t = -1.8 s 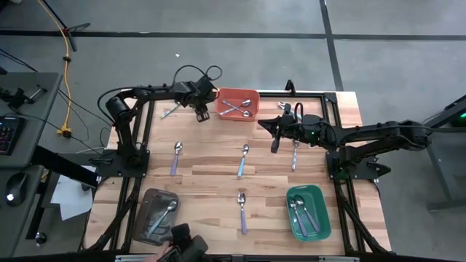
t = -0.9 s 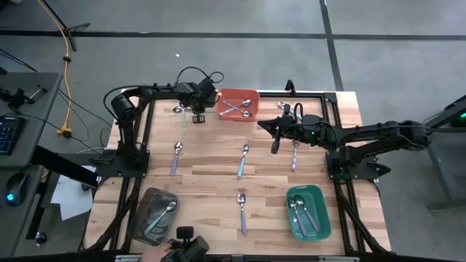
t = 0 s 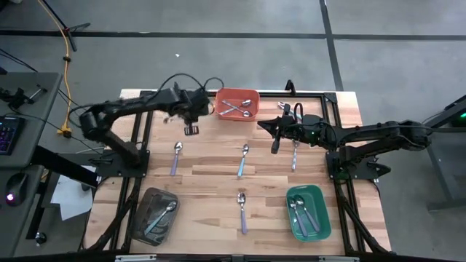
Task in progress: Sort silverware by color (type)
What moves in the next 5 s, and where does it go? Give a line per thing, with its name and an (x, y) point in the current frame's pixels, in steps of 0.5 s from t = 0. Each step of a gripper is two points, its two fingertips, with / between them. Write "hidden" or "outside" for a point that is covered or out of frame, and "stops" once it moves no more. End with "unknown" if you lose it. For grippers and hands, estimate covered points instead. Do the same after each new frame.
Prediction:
blue-handled spoon: (178, 116) (167, 175) (158, 211) (160, 219) (161, 220) stops
robot's left gripper: (194, 115)/(195, 117) (183, 164)/(183, 165) (168, 205)/(169, 206) (170, 204)/(172, 205) (170, 204)/(173, 208) (193, 206)/(193, 211) (223, 181)/(223, 181) (219, 153)/(219, 153) (218, 145)/(218, 145) (219, 145)/(219, 145) (219, 151)/(219, 151)
robot's right gripper: (258, 123)/(258, 123) (258, 123)/(258, 123) (258, 123)/(258, 123) (258, 123)/(258, 123) (258, 123)/(258, 123) (258, 125)/(258, 125) (267, 128)/(267, 128) (275, 121)/(277, 119) (273, 122)/(277, 118) (281, 126)/(286, 122) (291, 143)/(297, 140)

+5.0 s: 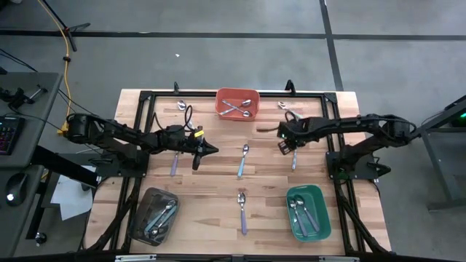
pale patterned spoon: (295, 152) (290, 150) (284, 148) (276, 142) (249, 111) (241, 102) stops
robot's left gripper: (219, 151)/(219, 151) (219, 151)/(219, 151) (213, 149)/(213, 149) (210, 150)/(210, 150) stops
robot's right gripper: (291, 143)/(297, 140) (291, 146)/(298, 145) (288, 143)/(290, 143) (270, 137)/(270, 137) (241, 109)/(241, 109) (231, 97)/(231, 97) (233, 100)/(233, 100) (233, 102)/(233, 102) (226, 98)/(227, 97) (227, 111)/(227, 111) (243, 146)/(243, 146)

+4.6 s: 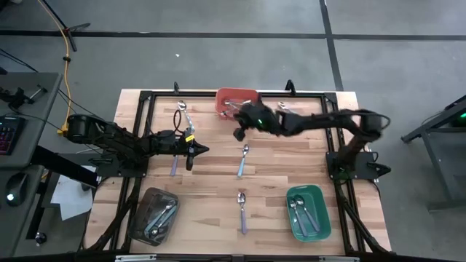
purple-handled spoon: (242, 213) (242, 213) (242, 213) (242, 213) (242, 213) (244, 214) (250, 217) (270, 215) (291, 214) (307, 213) (307, 216)
robot's left gripper: (209, 150)/(209, 150) (209, 150)/(209, 150) (204, 154)/(205, 158) stops
robot's right gripper: (233, 115)/(233, 115) (243, 150)/(243, 150) (245, 156)/(245, 156) (248, 189)/(249, 189) (241, 196)/(243, 189) (239, 198)/(240, 196) (240, 198)/(240, 198) (266, 193)/(266, 193) (303, 191)/(303, 191) (301, 195)/(302, 194) (291, 177)/(293, 174)

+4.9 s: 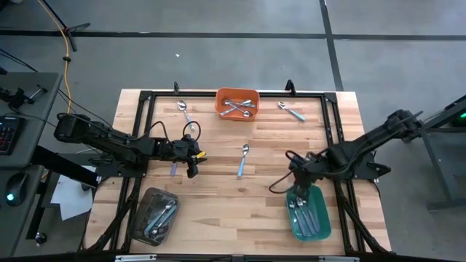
blue-handled spoon: (291, 111) (291, 111) (291, 111) (291, 112) (292, 112) (292, 112) (294, 116) (297, 120) (298, 120) (298, 121) (292, 118)
robot's right gripper: (295, 183)/(296, 179) (282, 156)/(282, 156) (290, 121)/(293, 118) (292, 116)/(296, 112) (292, 117)/(294, 115) (293, 117)/(295, 116) (294, 119)/(295, 118) (292, 119)/(296, 117) (292, 118)/(295, 116) (294, 120)/(296, 119) (295, 120)/(295, 120)

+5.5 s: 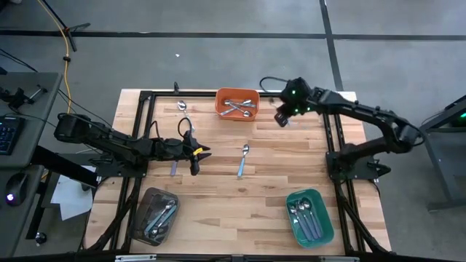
blue-handled spoon: (282, 114) (245, 131) (229, 148) (226, 152) (226, 152) (223, 153) (207, 165) (187, 180) (172, 200) (159, 222) (161, 218)
robot's left gripper: (210, 150)/(212, 154) (220, 151)/(220, 156) (221, 147)/(222, 154) (223, 152)/(222, 163) (228, 152)/(228, 160) (229, 155)/(229, 157) (223, 160)/(223, 161) (194, 179)/(194, 181) (156, 213)/(156, 214) (152, 220)/(153, 222) (151, 220)/(153, 226)
robot's right gripper: (278, 110)/(278, 110) (239, 125)/(239, 125) (222, 148)/(222, 148) (221, 151)/(221, 151) (221, 153)/(221, 153) (221, 153)/(221, 152) (227, 142)/(228, 137) (237, 131)/(237, 131) (238, 131)/(238, 131) stops

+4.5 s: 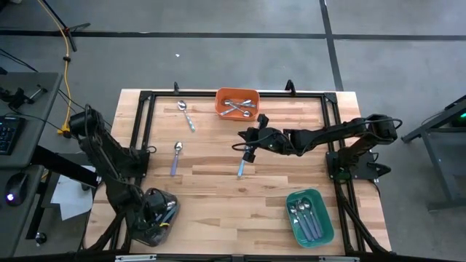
blue-handled spoon: (164, 221) (161, 221) (159, 222) (162, 218) (167, 214) (168, 214) (172, 216) (176, 219) stops
gray plastic bin: (155, 218) (153, 219) (151, 220) (155, 217) (160, 213) (161, 213) (164, 215) (168, 218) stops
blue-handled spoon: (159, 222) (161, 218) (162, 215) (166, 211) (168, 209) (167, 209) (169, 211) (170, 215) stops
robot's left gripper: (152, 220)/(153, 222) (151, 220)/(153, 226) (166, 213)/(167, 216) (181, 206)/(181, 206) (182, 206)/(182, 206) (147, 185)/(147, 185) (146, 209)/(146, 209) (151, 221)/(151, 221) (190, 200)/(190, 200) (212, 172)/(212, 172) (225, 162)/(225, 162)
robot's right gripper: (239, 133)/(239, 133) (239, 134)/(239, 134) (239, 134)/(239, 134) (239, 135)/(239, 135) (239, 135)/(239, 135) (239, 135)/(239, 135) (239, 135)/(239, 135) (241, 143)/(241, 143) (247, 156)/(247, 156) (244, 156)/(244, 156) (243, 148)/(247, 143)

